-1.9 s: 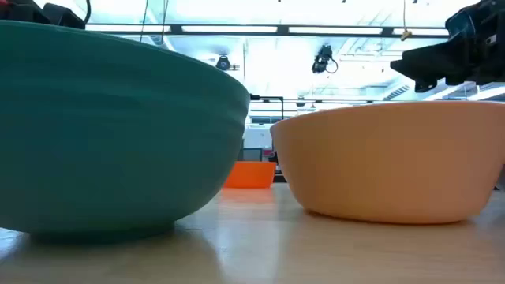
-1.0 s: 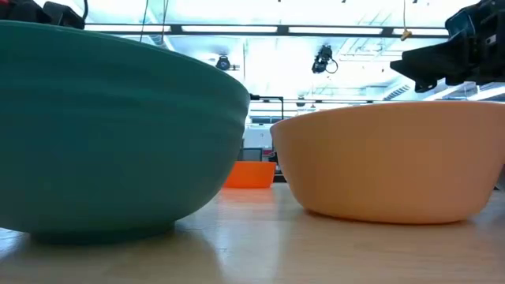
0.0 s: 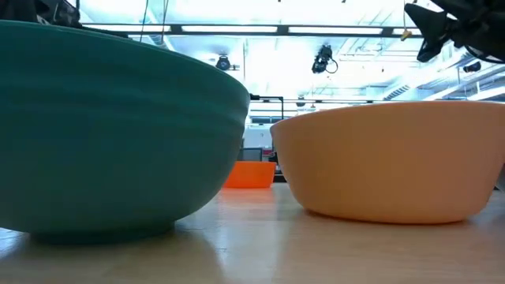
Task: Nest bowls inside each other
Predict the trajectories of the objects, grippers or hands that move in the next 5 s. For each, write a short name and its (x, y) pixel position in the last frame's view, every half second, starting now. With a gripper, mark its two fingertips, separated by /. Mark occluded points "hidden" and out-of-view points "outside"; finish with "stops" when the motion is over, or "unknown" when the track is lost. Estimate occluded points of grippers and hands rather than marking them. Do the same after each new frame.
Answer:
small mint green bowl: hidden hidden hidden hidden hidden hidden hidden (314, 118) (236, 36) hidden hidden
robot's left gripper: (129, 49)/(124, 44) (123, 21)/(118, 16) (142, 62)/(141, 58) (150, 100)/(149, 97) (153, 102)/(152, 100) (147, 102)/(146, 100) (144, 104)/(142, 102) (130, 104)/(128, 102) (152, 39)/(151, 31) (142, 15)/(141, 4) (142, 15)/(140, 3)
robot's right gripper: outside/(403, 8) (392, 19)/(387, 34) (365, 49)/(366, 59) (340, 75)/(345, 87) (373, 117)/(383, 123) (371, 148)/(384, 152) (372, 171)/(379, 172) (343, 134)/(343, 134) (255, 61)/(255, 61) (204, 79)/(204, 79) (182, 110)/(182, 110)

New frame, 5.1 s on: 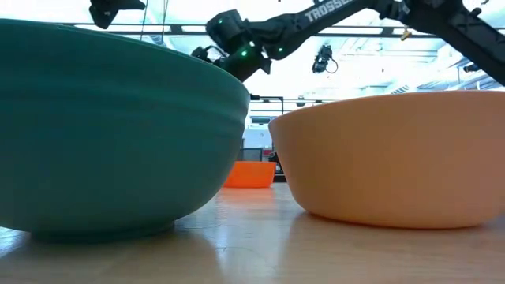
robot's left gripper: (142, 15)/(140, 3) (141, 13)/(139, 1) (135, 23)/(133, 12) (134, 25)/(132, 13) (134, 25)/(132, 13) (134, 25)/(132, 13) (134, 25)/(132, 13) (121, 39)/(119, 27) (115, 40)/(113, 29) (114, 51)/(112, 39) (115, 50)/(113, 38)
robot's right gripper: (180, 116)/(180, 116) (174, 123)/(177, 124) (176, 109)/(184, 112) (189, 120)/(194, 121) (188, 126)/(192, 127) (193, 131)/(196, 132) (191, 132)/(192, 132) (203, 90)/(203, 90) (320, 29)/(319, 32) (355, 99)/(349, 106) (373, 147)/(365, 151)

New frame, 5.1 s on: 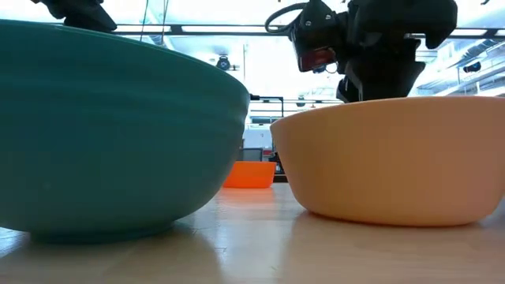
peach bowl: (395, 160) (395, 160) (395, 160) (377, 147) (287, 81) (198, 44) (158, 39) (144, 62) hidden hidden hidden
robot's left gripper: (115, 50)/(113, 38) (115, 49)/(113, 37) (115, 49)/(113, 37) (115, 49)/(113, 37) (116, 50)/(114, 38) (121, 44)/(120, 32) (125, 42)/(123, 31) (124, 36)/(123, 25) (122, 5)/outside (122, 5)/outside (114, 18)/(112, 6)
robot's right gripper: (372, 148)/(364, 151) (349, 114)/(343, 121) (346, 145)/(341, 145) (351, 178)/(350, 177) (298, 105)/(298, 105) (217, 50)/(217, 50) (178, 60)/(178, 60) (172, 100)/(172, 100) (179, 112)/(179, 112) (176, 113)/(181, 117) (165, 109)/(171, 116)

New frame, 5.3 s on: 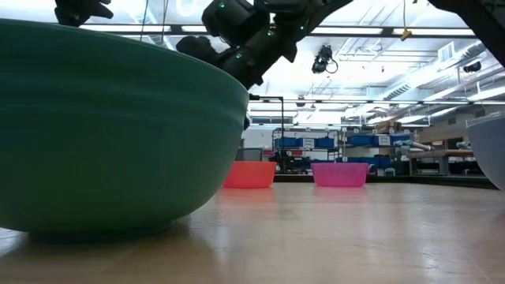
large teal bowl: (107, 130) (107, 130) (107, 130) (107, 130) (107, 130) (107, 130) (112, 126) (131, 122) (146, 118) stops
robot's left gripper: (109, 24)/(107, 13) (110, 24)/(108, 12) (110, 24)/(108, 12) (110, 24)/(108, 12) (110, 24)/(108, 12) (110, 24)/(108, 12) (110, 24)/(108, 12) (110, 24)/(108, 12) (110, 33)/(109, 21) (120, 22)/(118, 10) (121, 19)/(119, 7)
robot's right gripper: (177, 127)/(184, 134) (175, 126)/(188, 140) (169, 123)/(186, 140) (169, 131)/(187, 147) (162, 125)/(179, 141) (169, 137)/(183, 150) (175, 146)/(179, 149) (159, 124)/(160, 124) (164, 79)/(164, 79) (178, 100)/(180, 101) (172, 95)/(178, 99)

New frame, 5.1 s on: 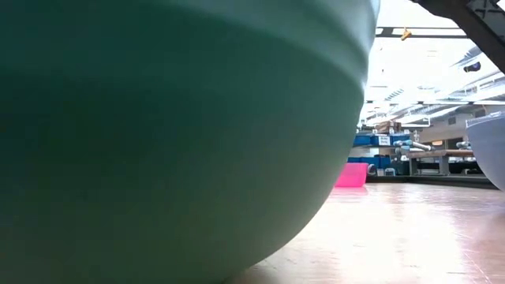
robot's left gripper: (124, 16)/(122, 4) (54, 84)/(54, 70) (2, 81)/outside outside outside outside (28, 110)/(28, 110) (130, 80)/(130, 80) (147, 100)/(147, 100) (149, 119)/(149, 120) (134, 121)/(133, 121)
robot's right gripper: (172, 92)/(178, 96) outside outside outside outside outside outside outside outside outside outside/(307, 11)

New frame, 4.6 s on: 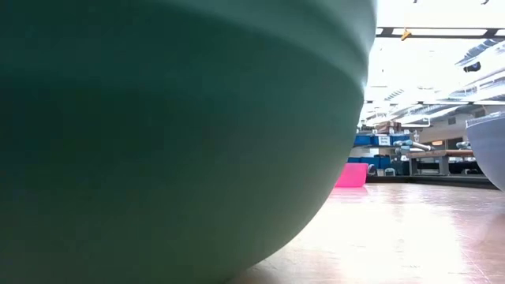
large teal bowl: (146, 118) (146, 118) (146, 118) (145, 118) (144, 118) (143, 118) (126, 119) (106, 118) (75, 118) stops
robot's left gripper: (149, 119)/(148, 120) (135, 115)/(135, 115) (132, 50)/(129, 40) (122, 12)/outside outside outside outside outside outside (30, 18)/outside (29, 36)/outside
robot's right gripper: outside (298, 7)/(299, 21) (295, 9)/(299, 50) (289, 24)/(292, 82) (261, 38)/(266, 97) (290, 93)/(294, 142) (299, 91)/(301, 142) (284, 99)/(288, 145) (253, 128)/(258, 173) (282, 58)/(287, 69) outside

